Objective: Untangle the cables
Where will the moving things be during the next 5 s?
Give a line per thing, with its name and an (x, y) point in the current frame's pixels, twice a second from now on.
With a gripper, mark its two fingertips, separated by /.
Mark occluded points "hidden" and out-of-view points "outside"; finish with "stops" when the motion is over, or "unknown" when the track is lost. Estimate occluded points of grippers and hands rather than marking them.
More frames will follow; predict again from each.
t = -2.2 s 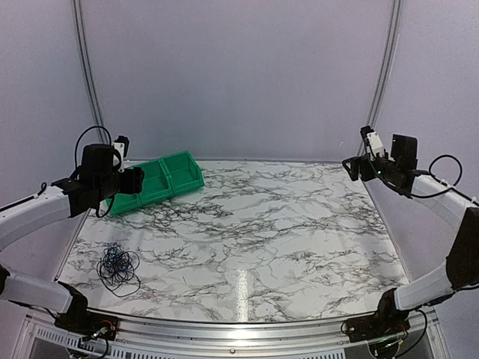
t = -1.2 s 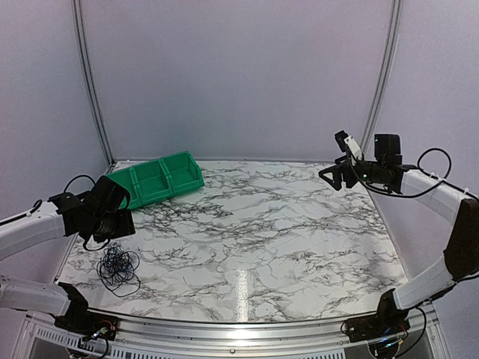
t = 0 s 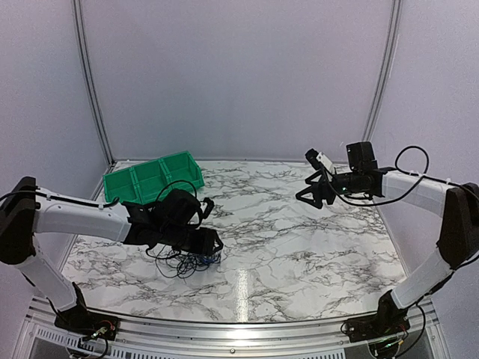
tangle of black and blue cables: (192, 260) (202, 255) (202, 255) (206, 252) (211, 248) (212, 248) stops
thin black cable: (183, 260) (191, 253) (190, 251) (197, 238) (203, 224) (209, 219) (215, 199) (229, 148) (257, 120) (261, 171) (240, 195)
thin black cable: (189, 260) (199, 254) (199, 254) (204, 248) (208, 242) (211, 241) (214, 241) stops
robot's left gripper: (206, 243)/(221, 246) (169, 228)/(189, 234) (157, 250)/(170, 247) (170, 251)/(171, 250) (188, 200)/(188, 200) (197, 192)/(197, 192) (211, 206)/(216, 207) (213, 231)/(216, 232) (209, 240)/(214, 240) (194, 195)/(207, 199) (216, 198)/(226, 206)
robot's right gripper: (296, 197)/(305, 182) (268, 215)/(271, 200) (234, 228)/(235, 218) (229, 224)/(231, 213) (221, 205)/(225, 191) (217, 198)/(218, 194) (215, 171)/(215, 171) (241, 112)/(241, 112) (275, 80)/(275, 80) (266, 159)/(266, 159) (246, 174)/(246, 173)

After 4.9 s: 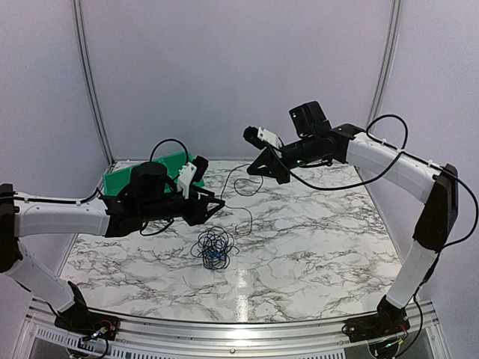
thin black cable: (240, 194) (237, 198) (225, 189) (188, 170) (141, 180) (117, 186) (123, 191) (122, 190) (123, 193) stops
robot's left gripper: (214, 196)/(224, 204) (222, 199)/(222, 199) (201, 161)/(201, 161) (170, 161)/(170, 161) (119, 161)/(120, 161) (105, 163)/(105, 163) (116, 168)/(116, 168) (118, 172)/(118, 172) (123, 180)/(124, 180) (122, 189)/(122, 189) (114, 187)/(126, 184)
robot's right gripper: (248, 172)/(248, 172) (243, 176)/(243, 176) (264, 202)/(265, 196) (288, 210)/(289, 205) (292, 210)/(294, 205) (293, 206)/(296, 201) (294, 209)/(297, 203) (295, 209)/(297, 204) (294, 210)/(297, 205) (294, 213)/(296, 208) (294, 214)/(296, 209)

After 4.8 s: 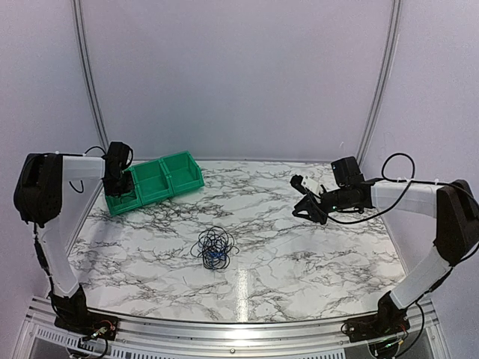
robot's left gripper: (119, 190)/(124, 188) (107, 179)/(121, 175) (135, 160)/(161, 162) (138, 157)/(166, 165) (125, 166)/(153, 168) (160, 181)/(181, 183) (167, 183)/(190, 190) (164, 179)/(188, 186) (165, 184)/(188, 189) (170, 185)/(192, 191) (173, 188)/(193, 194)
robot's right gripper: (294, 213)/(296, 208) (292, 218)/(294, 213) (288, 211)/(290, 206) (248, 210)/(249, 204) (222, 220)/(223, 215) (222, 229)/(223, 223) (220, 232)/(221, 226) (217, 228)/(217, 226) (219, 231)/(220, 226) (221, 231)/(223, 224) (222, 234)/(222, 234)

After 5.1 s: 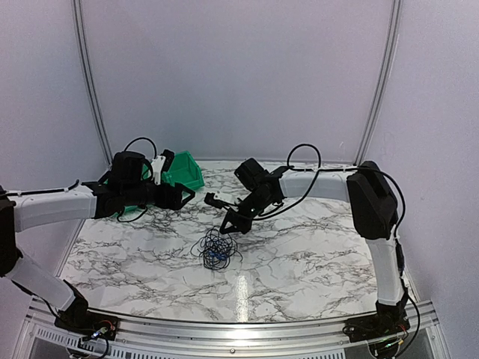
tangle of black and blue cables: (216, 250) (216, 247) (216, 247) (227, 249) (250, 212) (246, 213) (246, 215) (246, 215) (237, 225) (233, 224) (225, 223)
thin black cable: (216, 245) (217, 227) (219, 224) (229, 194) (249, 154) (244, 175) (242, 183) (233, 180) (204, 209) (192, 207) (170, 184)
robot's left gripper: (175, 190)/(195, 195) (193, 202)/(211, 203) (210, 222)/(225, 220) (225, 232)/(233, 232) (221, 239)/(230, 240) (205, 188)/(219, 193) (224, 162)/(236, 169) (215, 158)/(216, 159) (178, 201)/(178, 201) (167, 203)/(167, 203) (136, 157)/(137, 157)
robot's right gripper: (222, 232)/(222, 232) (218, 204)/(218, 203) (221, 198)/(221, 197) (226, 146)/(227, 146) (250, 104)/(250, 104) (247, 142)/(247, 142) (238, 154)/(238, 153) (238, 178)/(241, 170) (227, 222)/(231, 208) (220, 227)/(221, 225) (216, 211)/(217, 209)

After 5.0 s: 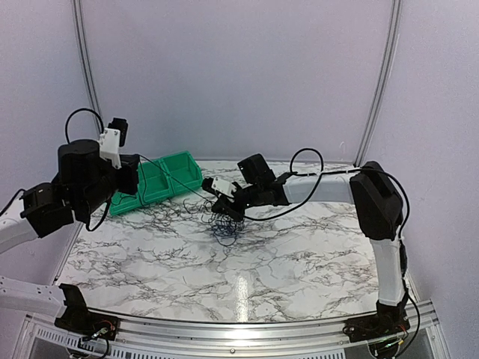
thin black cable: (169, 184) (151, 156) (150, 161) (139, 184) (128, 168) (112, 161) (118, 171) (115, 180) (115, 184) (117, 187) (119, 190)
robot's left gripper: (136, 157)/(137, 157) (110, 125)/(110, 125) (119, 125)/(119, 125) (134, 131)/(135, 131) (118, 118)/(119, 118) (101, 116)/(102, 116) (102, 128)/(102, 128) (96, 153)/(96, 153) (105, 169)/(106, 169) (113, 178)/(113, 178) (114, 177)/(115, 177)
robot's right gripper: (216, 211)/(217, 209) (238, 225)/(240, 220) (241, 216)/(245, 207) (274, 186)/(281, 174) (299, 211)/(308, 200) (297, 212)/(305, 202) (297, 212)/(305, 202) (297, 215)/(304, 205) (297, 218)/(304, 208) stops

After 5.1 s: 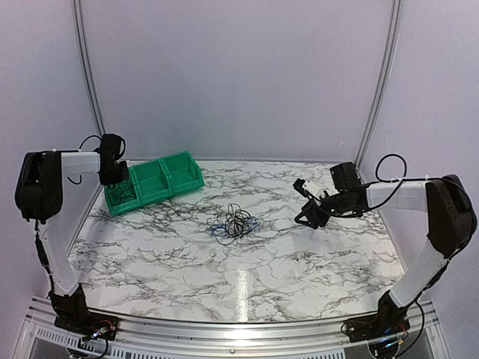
robot's left gripper: (116, 177)/(117, 177) (109, 178)/(119, 176) (99, 159)/(112, 155) (105, 172)/(128, 166) (138, 158)/(162, 160) (135, 168)/(159, 162) (118, 162)/(140, 152) (108, 161)/(126, 147) (143, 162)/(155, 156) (207, 169)/(221, 177) (231, 181)/(242, 191)
robot's right gripper: (296, 220)/(303, 210) (296, 221)/(303, 211) (296, 221)/(303, 211) (296, 221)/(302, 211) (286, 207)/(292, 195) (252, 189)/(257, 180) (240, 203)/(245, 197) (236, 207)/(239, 203) (239, 184)/(239, 184) (245, 150)/(245, 150) (245, 140)/(245, 140)

